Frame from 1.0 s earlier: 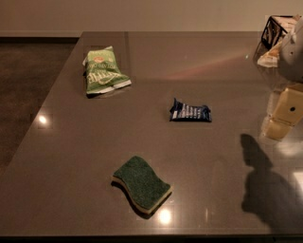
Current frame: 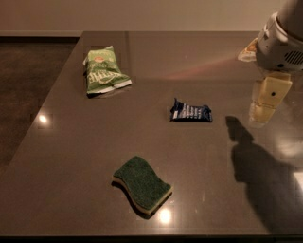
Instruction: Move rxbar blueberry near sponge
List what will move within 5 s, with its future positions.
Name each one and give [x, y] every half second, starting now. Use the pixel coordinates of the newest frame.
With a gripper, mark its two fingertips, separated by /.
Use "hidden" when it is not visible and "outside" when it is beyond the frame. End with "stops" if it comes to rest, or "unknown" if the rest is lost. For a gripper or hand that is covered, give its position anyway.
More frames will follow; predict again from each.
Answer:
blue snack bar: [191, 112] [191, 112] [191, 112] [191, 112] [191, 112] [191, 112] [191, 112] [191, 113] [190, 113] [182, 122] [173, 134]
robot gripper: [255, 126]/[239, 58] [249, 121]/[227, 62] [240, 121]/[213, 68] [224, 126]/[200, 75] [212, 127]/[192, 83] [202, 127]/[187, 91] [192, 127]/[182, 100] [191, 121]/[186, 106] [192, 118]/[188, 110] [183, 124]/[180, 117] [174, 136]/[171, 128]

